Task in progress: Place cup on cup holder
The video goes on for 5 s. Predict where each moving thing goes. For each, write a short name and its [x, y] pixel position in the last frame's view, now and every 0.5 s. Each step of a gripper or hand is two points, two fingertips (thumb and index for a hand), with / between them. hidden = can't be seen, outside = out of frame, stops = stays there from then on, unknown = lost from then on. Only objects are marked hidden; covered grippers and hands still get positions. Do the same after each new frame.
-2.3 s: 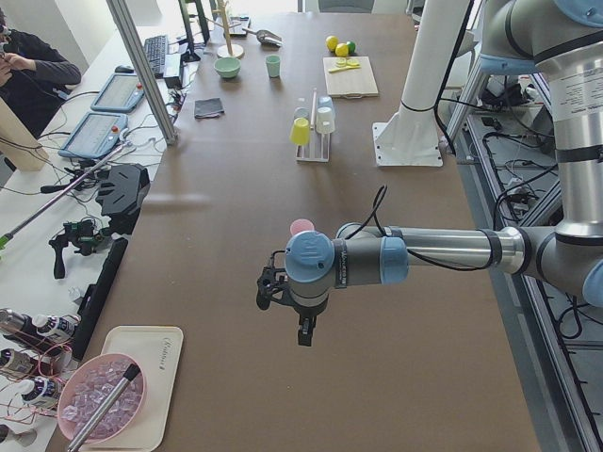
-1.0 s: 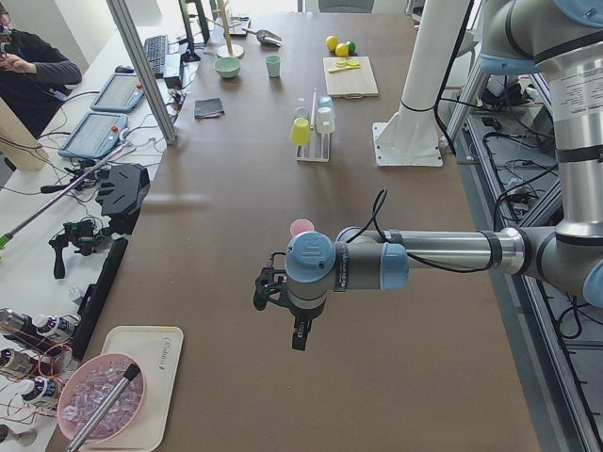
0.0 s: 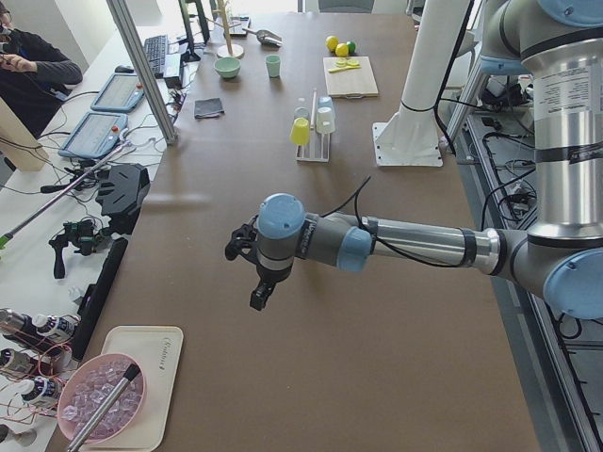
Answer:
hand on the right: [8, 56]/[2, 59] [8, 60]/[1, 63] [9, 61]/[2, 65] [10, 62]/[4, 67] [11, 63]/[6, 69] [13, 65]/[7, 72] [14, 68]/[9, 75] [15, 70]/[9, 77] stops
hand on the left: [3, 59]/[10, 65] [5, 63]/[13, 68] [6, 64]/[15, 70] [8, 64]/[17, 71] [10, 65]/[19, 72] [12, 67]/[21, 75] [14, 69]/[23, 77] [15, 71]/[24, 79] stops
robot's left gripper: [259, 301]/[277, 273] [236, 252]/[257, 231] [254, 225]/[277, 214] [273, 214]/[298, 210] [279, 210]/[305, 210] [283, 210]/[310, 210] [281, 219]/[307, 218] [284, 216]/[309, 216] [293, 223]/[318, 223] [299, 228]/[323, 227] [293, 232]/[318, 231]
robot's right gripper: [311, 0]/outside outside outside [292, 6]/outside [291, 21]/[290, 11] [289, 34]/[286, 23] [284, 39]/[277, 28] [281, 45]/[273, 34] [280, 51]/[270, 41] [281, 56]/[271, 46] [279, 58]/[268, 48]

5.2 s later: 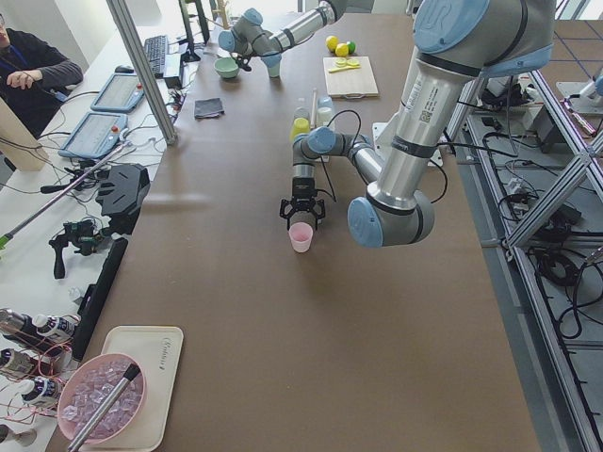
pink cup: [301, 237] [301, 237] [301, 237] [301, 237] [301, 237] [301, 238] [301, 239] [300, 240] [299, 238] [299, 231] [298, 224]
robot's left gripper: [290, 232]/[315, 232] [288, 237]/[314, 238] [289, 242]/[315, 242] [289, 244]/[315, 245] [289, 244]/[314, 245] [289, 249]/[314, 250] [289, 249]/[314, 250] [289, 251]/[313, 252] [290, 250]/[309, 251] [290, 245]/[309, 247] [290, 236]/[309, 238]
robot's right gripper: [278, 58]/[265, 48] [276, 62]/[262, 54] [276, 64]/[262, 57] [277, 65]/[263, 59] [278, 67]/[264, 61] [279, 68]/[266, 63] stops

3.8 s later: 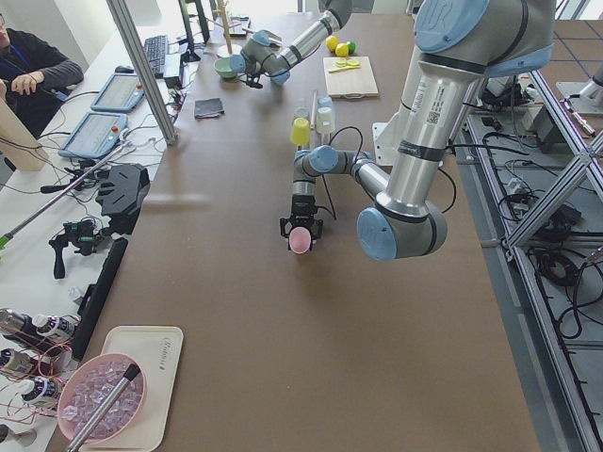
pink cup: [300, 240] [299, 233] [298, 226] [298, 219] [288, 207] [278, 194] [271, 183] [266, 173] [262, 163] [265, 138] [273, 121]
green cup: hidden hidden hidden [269, 61] [263, 64] [257, 66] [253, 68] [251, 70] [248, 72] [253, 78] [262, 78]
hand on the right: [19, 75]/[13, 85] [19, 76]/[14, 85] [20, 77]/[14, 86] [21, 78]/[14, 87] [21, 80]/[15, 89] [21, 81]/[15, 90] [18, 79]/[12, 88] [10, 74]/[6, 82] [3, 70]/[1, 75] stops
robot's left gripper: [289, 250]/[312, 252] [290, 247]/[309, 248] [290, 240]/[309, 242] [287, 229]/[307, 232] [281, 211]/[301, 215] [265, 200]/[284, 203] [247, 182]/[265, 183] [239, 174]/[255, 173] [244, 165]/[261, 162] [252, 138]/[270, 137] [261, 124]/[279, 124]
robot's right gripper: [281, 70]/[268, 66] [281, 71]/[270, 68] [281, 69]/[270, 67] [277, 64]/[266, 61] [267, 67]/[256, 62] [261, 72]/[251, 66] [257, 72]/[248, 66] [255, 74]/[246, 68] [253, 75]/[243, 69] [257, 79]/[246, 74] [269, 82]/[258, 78]

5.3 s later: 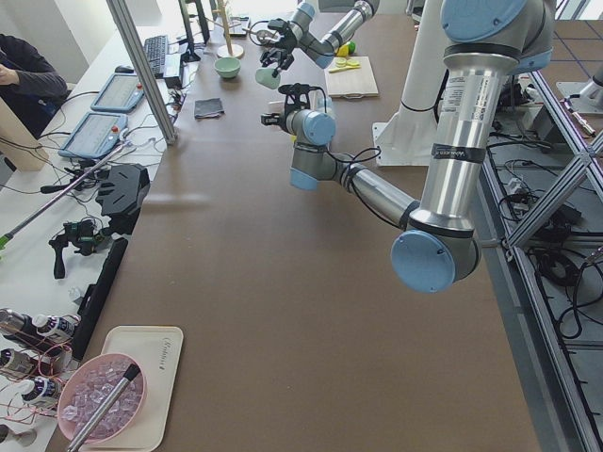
pink cup: [279, 112] [295, 114] [310, 115] [315, 118] [320, 121] [322, 124] [322, 125] [323, 126] [323, 127] [324, 130] [325, 132]
green cup: [268, 77] [276, 80] [284, 82] [289, 85] [293, 88] [297, 90] [299, 91] [301, 91] [303, 91] [303, 98] [303, 105]
robot's left gripper: [268, 116]/[286, 115] [284, 110]/[302, 108] [304, 108]/[321, 106] [313, 99]/[329, 99] [320, 106]/[336, 106] [320, 108]/[336, 109] stops
robot's right gripper: [273, 77]/[261, 73] [279, 81]/[266, 76] [289, 83]/[277, 77] [295, 87]/[282, 80] [299, 89]/[286, 82] [303, 93]/[290, 86] [304, 93]/[291, 86] [307, 95]/[294, 89] [309, 93]/[296, 87] [313, 90]/[295, 82] [315, 81]/[296, 74]

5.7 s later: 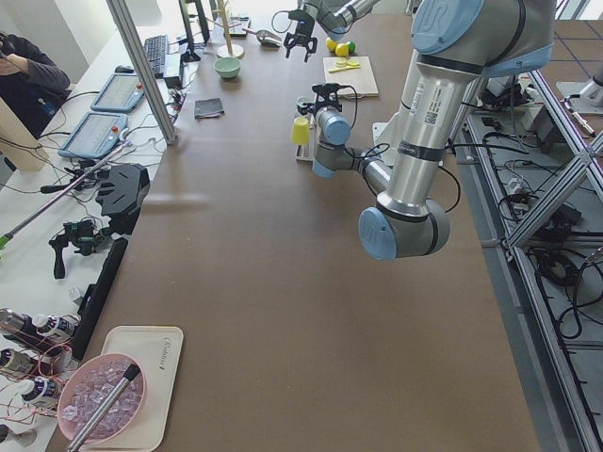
robot's left gripper: [300, 106]/[323, 104] [285, 131]/[308, 126] [276, 188]/[296, 178] [279, 216]/[296, 200] [284, 227]/[297, 207] [266, 257]/[274, 232] [258, 312]/[262, 281] [258, 347]/[261, 312] [267, 345]/[269, 309] [272, 335]/[273, 299] [278, 347]/[279, 311]
robot's right gripper: [303, 58]/[287, 55] [297, 40]/[288, 35] [296, 22]/[295, 15] [304, 7]/outside [306, 2]/outside stops

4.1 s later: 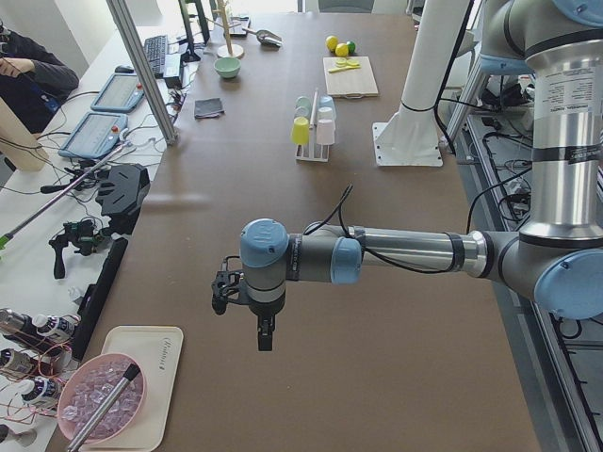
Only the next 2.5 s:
robot's left gripper: [268, 342]/[270, 307] [272, 338]/[273, 302] [279, 348]/[280, 312] stops

